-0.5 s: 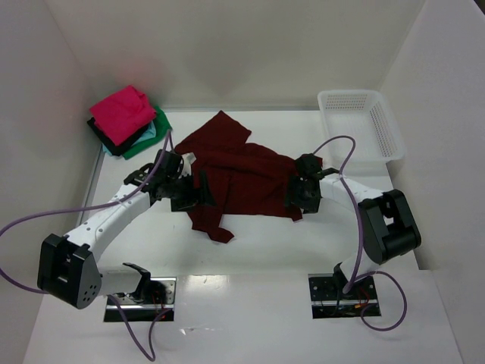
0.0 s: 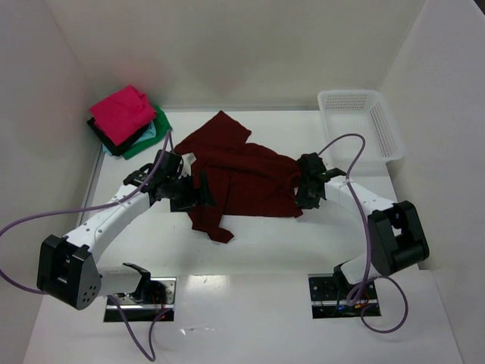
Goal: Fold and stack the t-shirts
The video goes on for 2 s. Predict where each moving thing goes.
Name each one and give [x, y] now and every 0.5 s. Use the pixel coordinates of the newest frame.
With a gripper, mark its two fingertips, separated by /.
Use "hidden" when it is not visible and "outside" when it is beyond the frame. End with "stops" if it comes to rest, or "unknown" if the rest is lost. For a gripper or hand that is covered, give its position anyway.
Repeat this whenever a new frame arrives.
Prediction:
robot's right gripper: [299, 206]/[300, 207] [305, 201]/[309, 203] [291, 213]/[297, 215] [290, 218]/[299, 220] [295, 214]/[295, 214]

